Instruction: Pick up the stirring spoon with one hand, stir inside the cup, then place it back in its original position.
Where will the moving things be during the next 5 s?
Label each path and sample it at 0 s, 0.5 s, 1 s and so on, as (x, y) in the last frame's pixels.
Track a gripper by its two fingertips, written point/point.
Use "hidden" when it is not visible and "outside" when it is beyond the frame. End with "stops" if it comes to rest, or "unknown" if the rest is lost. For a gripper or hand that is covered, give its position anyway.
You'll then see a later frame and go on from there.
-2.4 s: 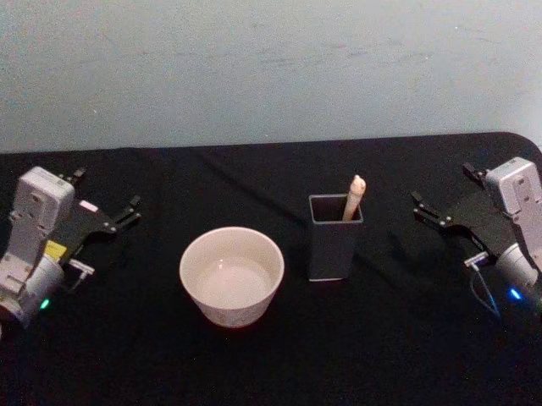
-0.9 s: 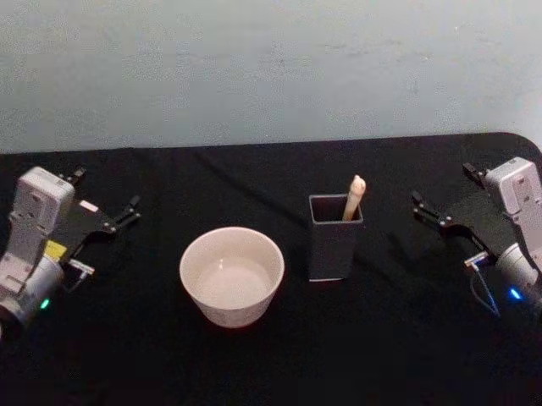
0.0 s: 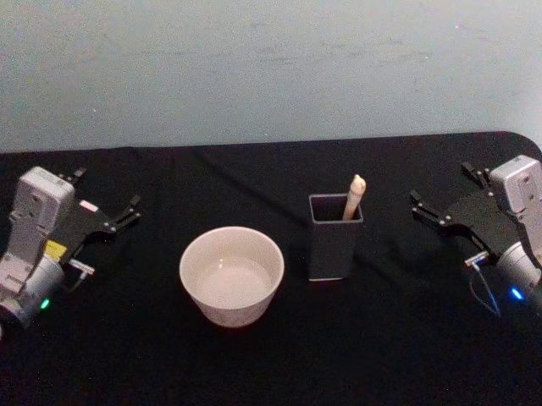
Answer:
metal spoon with beige handle: (346, 220) (346, 220) (346, 220) (346, 220) (346, 220) (346, 220) (346, 220) (347, 220) (345, 207) (347, 167) (309, 170)
robot's right gripper: (414, 195)/(462, 168) (392, 208)/(436, 179) (359, 215)/(399, 186) (333, 197)/(374, 175) (328, 194)/(369, 173) (332, 191)/(364, 174) (343, 186)/(355, 179) (345, 185)/(354, 180) (343, 173)/(353, 167) (354, 124)/(364, 118) (325, 110)/(334, 103)

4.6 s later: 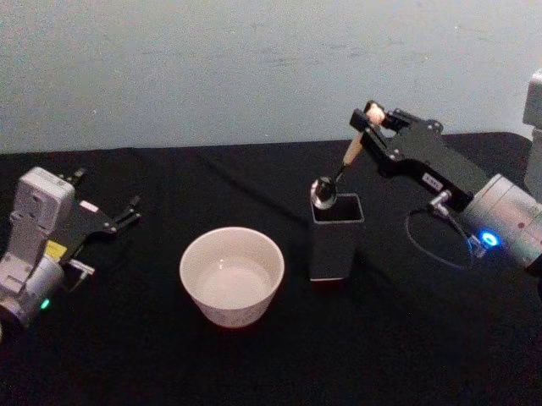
metal spoon with beige handle: (347, 158) (300, 173) (258, 207) (243, 230) (235, 241) (245, 244) (260, 258) (237, 269) (232, 243) (248, 239) (262, 253)
robot's right gripper: (356, 115)/(365, 108) (310, 121)/(319, 112) (258, 174)/(265, 164) (237, 204)/(244, 192) (223, 220)/(229, 208) (233, 216)/(240, 204) (251, 234)/(257, 222) (228, 243)/(234, 231) (222, 213)/(229, 202) (238, 208)/(245, 197) (257, 219)/(264, 208)

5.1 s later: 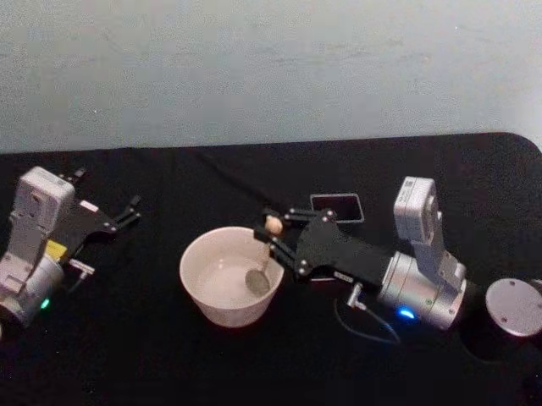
metal spoon with beige handle: (264, 257) (247, 250) (229, 244) (243, 238) (247, 248) (243, 268) (233, 251) (237, 240) (248, 235) (258, 249) (248, 260)
robot's right gripper: (257, 227)/(263, 215) (233, 242)/(239, 230) (220, 213)/(228, 203) (236, 206)/(243, 196) (253, 210)/(260, 200) (240, 243)/(246, 231) (219, 221)/(226, 211) (233, 204)/(240, 194) (239, 202)/(247, 192) (259, 212)/(267, 202) (234, 243)/(240, 231)

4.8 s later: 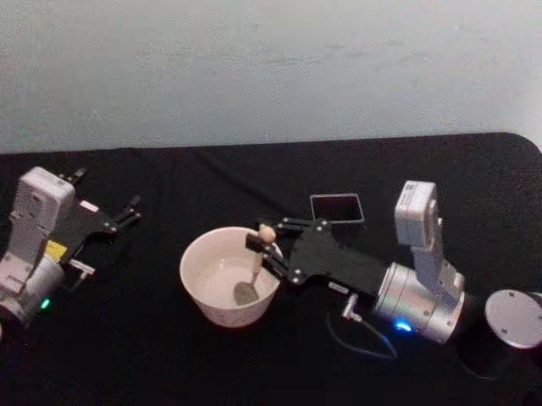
metal spoon with beige handle: (255, 267) (237, 249) (237, 238) (247, 228) (255, 211) (299, 178) (342, 145) (348, 163) (347, 182) (339, 202) (335, 215)
robot's right gripper: (248, 237)/(255, 226) (221, 226)/(228, 215) (231, 202)/(239, 193) (237, 203)/(245, 193) (250, 178)/(257, 168) (285, 133)/(293, 122) (347, 107)/(356, 97) (361, 120)/(370, 111) (345, 143)/(354, 135) (336, 165)/(344, 158) (329, 178)/(337, 171)

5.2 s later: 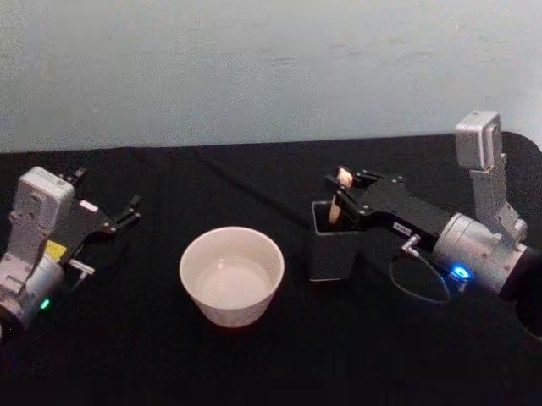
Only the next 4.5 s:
robot's right gripper: (328, 180)/(336, 173) (329, 182)/(337, 175) (328, 186)/(336, 180) (326, 187)/(338, 178) (317, 193)/(345, 170) (314, 194)/(351, 166) (369, 114)/(417, 96) (371, 181)/(416, 164) (370, 191)/(414, 174) (370, 190)/(415, 173)

